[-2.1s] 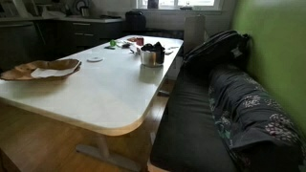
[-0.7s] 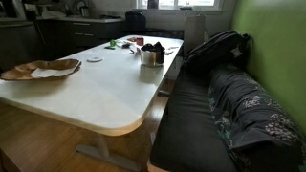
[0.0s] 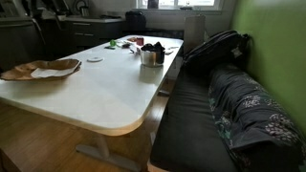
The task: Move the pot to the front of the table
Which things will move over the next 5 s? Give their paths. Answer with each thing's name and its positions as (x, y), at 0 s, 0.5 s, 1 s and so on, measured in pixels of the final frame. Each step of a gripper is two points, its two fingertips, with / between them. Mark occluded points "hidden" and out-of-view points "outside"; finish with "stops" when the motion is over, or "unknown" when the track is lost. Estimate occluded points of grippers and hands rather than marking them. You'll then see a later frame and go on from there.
gripper: (66, 30)/(47, 31) (83, 29)/(67, 30) (110, 35)/(101, 32) (123, 38)/(116, 33) (150, 34)/(144, 28) (158, 40)/(158, 35) (157, 41)/(158, 36) (143, 46)/(146, 44) (144, 48)/(147, 45) (139, 49)/(143, 43) (142, 53)/(147, 46)

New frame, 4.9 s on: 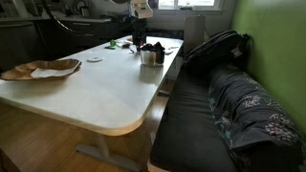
steel pot filled with dark items: (153, 56) (153, 56) (152, 58) (151, 59) (151, 60) (147, 62) (143, 65) (142, 69) (127, 73) (124, 74) (125, 81)
gripper: (140, 51)/(145, 44) (146, 59)/(149, 52) (149, 60)/(152, 53) (148, 63)/(151, 59) (147, 63)/(148, 63) (139, 64)/(139, 64) (136, 62)/(136, 62) (138, 75)/(139, 75) (113, 79)/(114, 78) (113, 78)/(114, 77) (106, 90)/(107, 89)

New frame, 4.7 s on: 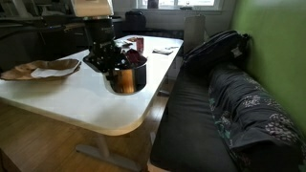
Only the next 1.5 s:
steel pot filled with dark items: (126, 75) (125, 85) (125, 93) (126, 93)
gripper: (111, 81)/(112, 80) (107, 92)/(108, 91) (106, 101)/(107, 100) (105, 88)/(116, 80)

